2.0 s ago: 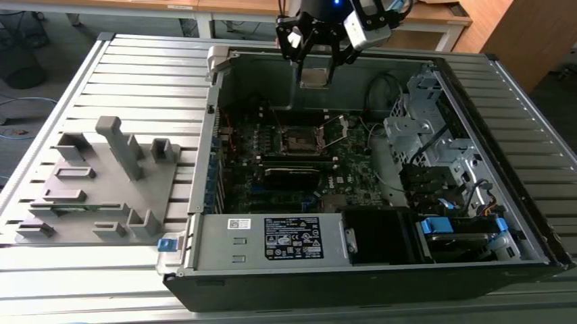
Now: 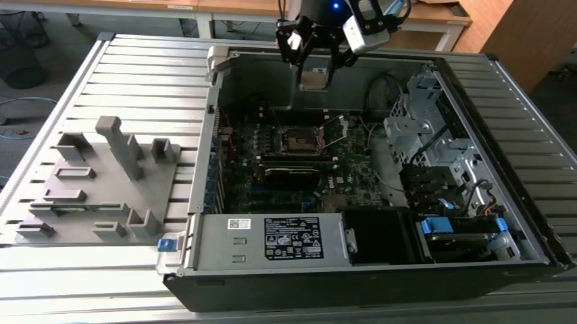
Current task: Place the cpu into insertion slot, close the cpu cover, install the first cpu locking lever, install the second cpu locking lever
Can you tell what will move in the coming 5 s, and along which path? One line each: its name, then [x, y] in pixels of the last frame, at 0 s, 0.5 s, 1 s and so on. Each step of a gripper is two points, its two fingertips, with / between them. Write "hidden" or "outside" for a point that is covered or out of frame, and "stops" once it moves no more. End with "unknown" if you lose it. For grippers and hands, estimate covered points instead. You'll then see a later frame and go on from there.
square silver CPU: [313, 81] [313, 82] [313, 83] [313, 85] [313, 85] [312, 87] [312, 88] [312, 89] [312, 91] stops
gripper: [325, 85]/[300, 84] [325, 85]/[300, 85] [325, 86]/[300, 85] [325, 89]/[300, 88] [325, 89]/[300, 89] [324, 90]/[300, 90] [324, 91]/[300, 91] [324, 91]/[300, 91] [324, 92]/[300, 92] stops

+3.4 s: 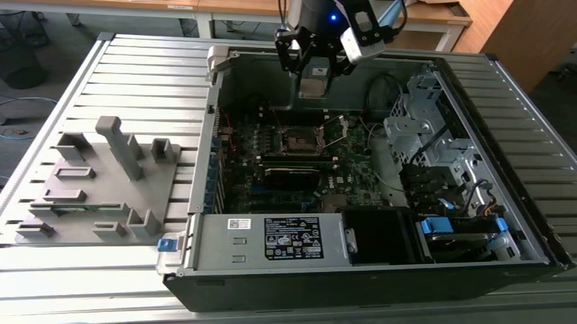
square silver CPU: [312, 88] [312, 90] [312, 92] [311, 94] [311, 96] [310, 98] [310, 98] [310, 98] [310, 99] stops
gripper: [324, 91]/[300, 91] [324, 92]/[300, 92] [324, 93]/[300, 93] [323, 95]/[299, 95] [323, 99]/[299, 99] [323, 101]/[299, 101] [322, 101]/[299, 101] [322, 101]/[299, 101] [322, 102]/[299, 102] stops

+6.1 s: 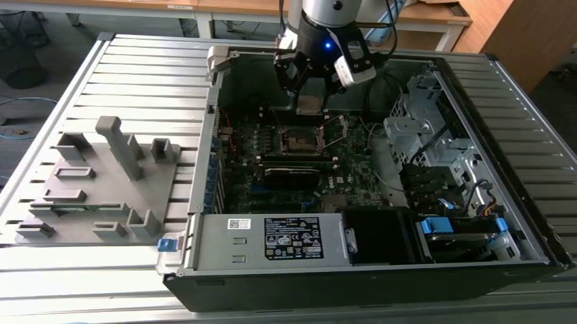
square silver CPU: [309, 105] [308, 106] [308, 107] [308, 107] [308, 108] [308, 109] [307, 112] [306, 114] stops
gripper: [321, 107]/[298, 107] [321, 107]/[298, 107] [321, 108]/[298, 108] [321, 108]/[298, 108] [321, 109]/[298, 109] [321, 111]/[298, 111] [320, 113]/[297, 113] [319, 115]/[297, 115] [318, 119]/[296, 119] stops

